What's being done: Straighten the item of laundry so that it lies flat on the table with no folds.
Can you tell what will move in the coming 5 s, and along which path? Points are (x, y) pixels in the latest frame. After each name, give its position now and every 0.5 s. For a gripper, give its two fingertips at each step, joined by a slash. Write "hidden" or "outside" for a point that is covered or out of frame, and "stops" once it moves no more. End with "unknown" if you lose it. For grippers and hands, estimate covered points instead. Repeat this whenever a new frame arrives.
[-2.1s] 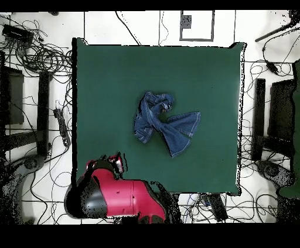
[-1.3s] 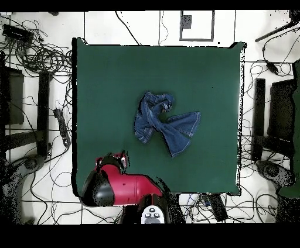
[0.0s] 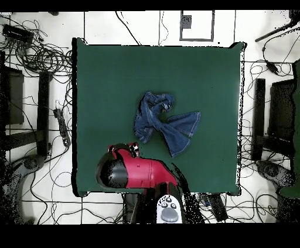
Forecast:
gripper: (125, 145)/(135, 144) (131, 136)/(141, 136) (138, 132)/(148, 131) (143, 128)/(153, 127) (145, 123)/(155, 122) (146, 121)/(155, 120) (146, 122)/(155, 120) (147, 119)/(153, 118) (151, 119)/(151, 119) (153, 120)/(154, 120) (157, 120)/(157, 120)

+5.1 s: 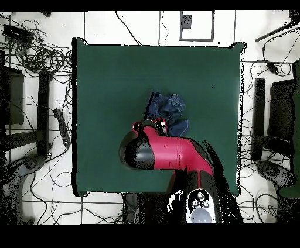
blue denim jeans: (165, 121) (165, 119) (164, 117) (162, 116) (160, 117) (158, 118) (156, 118) (152, 117) (143, 117) (134, 117) (133, 118)
gripper: (157, 120)/(157, 120) (159, 119)/(160, 118) (157, 119)/(158, 119) (157, 121)/(158, 121) (158, 127)/(158, 127) (159, 132)/(160, 132) (156, 130)/(157, 130) (153, 129)/(154, 129) (132, 123)/(133, 123) (122, 131)/(122, 130) (125, 130)/(126, 130)

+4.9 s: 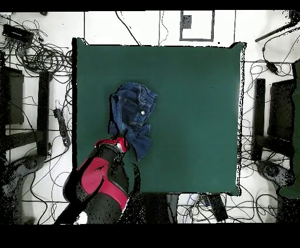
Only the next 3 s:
gripper: (124, 131)/(125, 131) (122, 132)/(123, 132) (115, 135)/(115, 135) (117, 134)/(118, 134) (118, 134)/(125, 138) (131, 132)/(139, 137) (140, 133)/(148, 138)

